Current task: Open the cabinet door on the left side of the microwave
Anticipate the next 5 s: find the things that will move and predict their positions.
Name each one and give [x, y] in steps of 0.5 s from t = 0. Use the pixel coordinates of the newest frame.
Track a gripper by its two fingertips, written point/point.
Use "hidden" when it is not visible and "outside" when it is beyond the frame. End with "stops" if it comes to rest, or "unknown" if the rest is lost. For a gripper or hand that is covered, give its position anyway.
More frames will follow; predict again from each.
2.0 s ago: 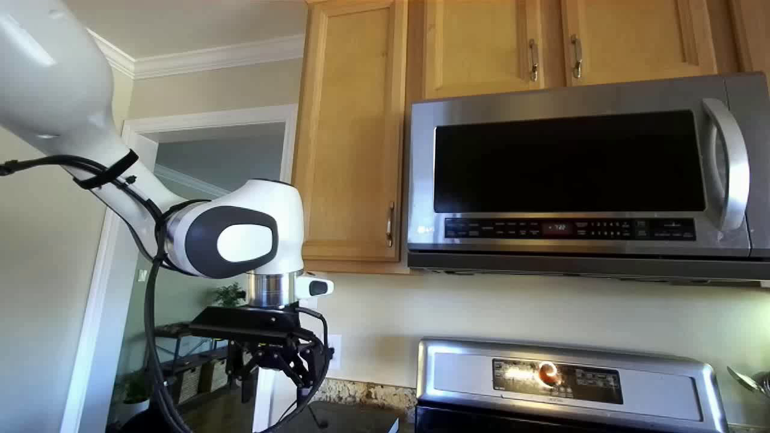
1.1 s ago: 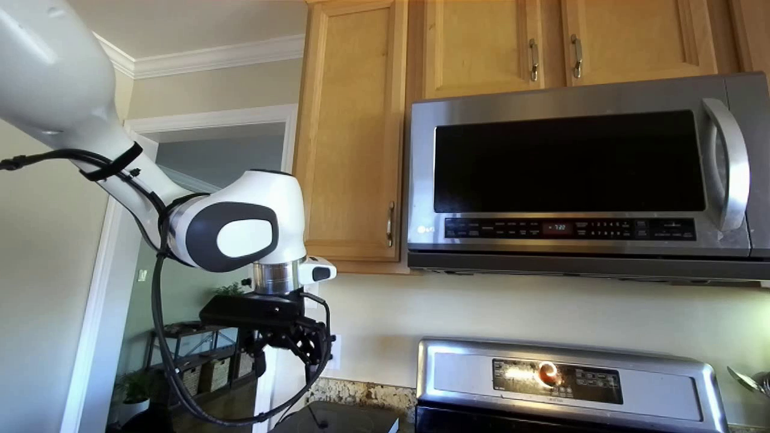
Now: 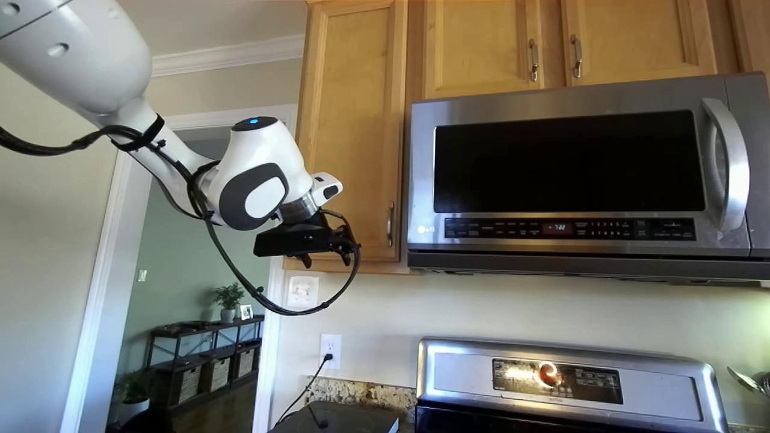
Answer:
gripper: [347, 263]/[311, 266] [348, 260]/[313, 263] [369, 221]/[335, 226] [390, 212]/[358, 219] [393, 211]/[363, 219] [400, 211]/[379, 218] [393, 222]/[386, 223] [388, 224]/[386, 225] [365, 229]/[362, 230] [329, 228]/[325, 229] [354, 219]/[334, 225]

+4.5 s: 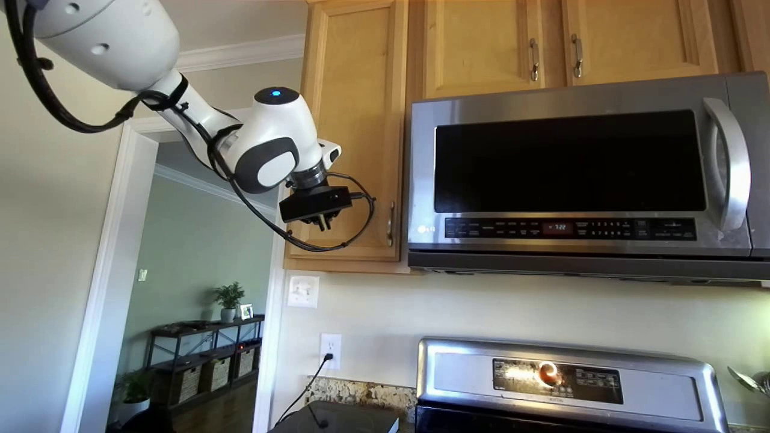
tall wooden cabinet door: [351, 127] [351, 127] [351, 127] [351, 127] [351, 127] [351, 127] [351, 127] [351, 127] [349, 127] [346, 125] [337, 121]
gripper: [328, 228]/[324, 229] [357, 219]/[335, 225] [384, 219]/[351, 228] [393, 216]/[362, 224] [397, 214]/[367, 221] [401, 224]/[375, 229] [396, 231]/[385, 233] [394, 232]/[386, 233] [391, 231]/[384, 232] [381, 228]/[374, 230] [361, 225]/[353, 227]

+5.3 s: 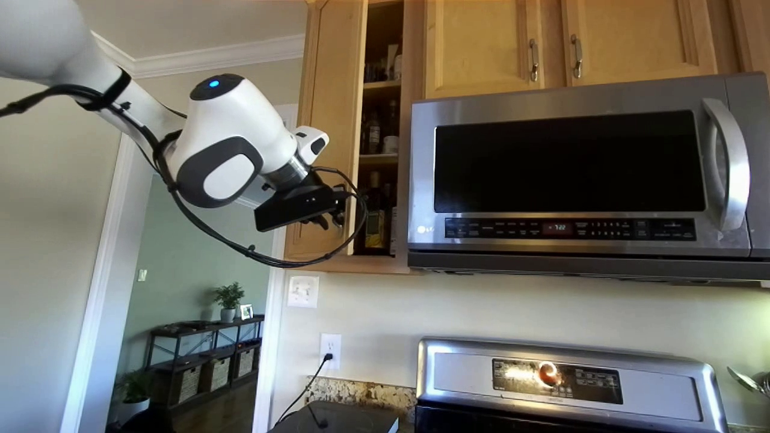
tall wooden cabinet door: [327, 118] [309, 115] [297, 113] [296, 113] [296, 113] [295, 113] [293, 113] [286, 113] [266, 113] [260, 114] [253, 116]
gripper: [340, 223]/[328, 227] [291, 228]/[256, 235] [253, 266]/[205, 266] [245, 303]/[194, 299] [293, 294]/[240, 296] [352, 252]/[305, 258] [368, 247]/[328, 250] [339, 249]/[303, 247] [296, 250]/[257, 248] [299, 253]/[261, 251] [317, 295]/[280, 290]

